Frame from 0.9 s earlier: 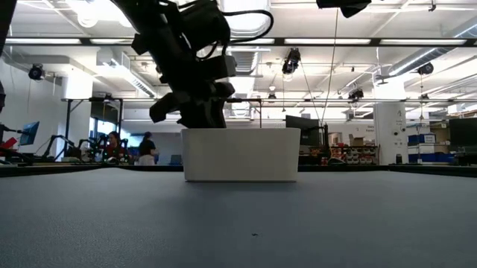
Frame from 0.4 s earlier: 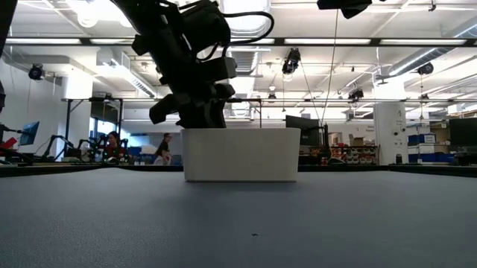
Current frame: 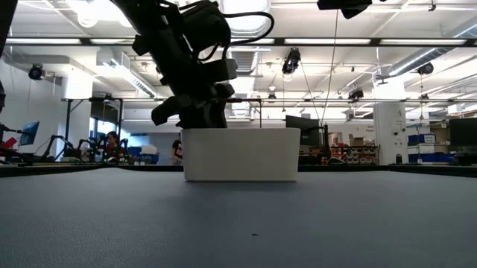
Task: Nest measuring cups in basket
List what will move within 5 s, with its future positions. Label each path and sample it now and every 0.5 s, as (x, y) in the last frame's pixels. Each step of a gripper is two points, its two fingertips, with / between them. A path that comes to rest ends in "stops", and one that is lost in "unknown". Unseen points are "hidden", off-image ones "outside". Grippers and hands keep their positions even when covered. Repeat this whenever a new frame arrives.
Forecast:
robot's left gripper: (228, 135)/(222, 140) (228, 127)/(222, 131) (226, 115)/(219, 118) (219, 58)/(214, 59) (192, 8)/(188, 7) outside outside outside (97, 3)/(94, 1) (104, 21)/(101, 19) (108, 33)/(106, 31)
robot's right gripper: (317, 6)/(317, 6) (317, 6)/(317, 6) (318, 6)/(318, 6) (316, 7)/(316, 7) (310, 13)/(310, 13) outside (325, 6)/(325, 6) (333, 1)/(333, 1) (361, 6)/(361, 6) (382, 5)/(382, 5) (383, 18)/(383, 18)

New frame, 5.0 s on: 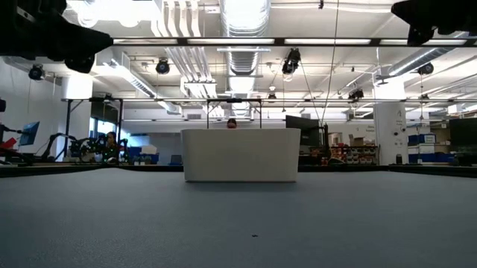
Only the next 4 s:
robot's left gripper: (108, 33)/(106, 31) (116, 61)/(113, 60) stops
robot's right gripper: (383, 18)/(383, 18) (378, 53)/(378, 53) (372, 84)/(372, 84) (369, 87)/(369, 87) stops

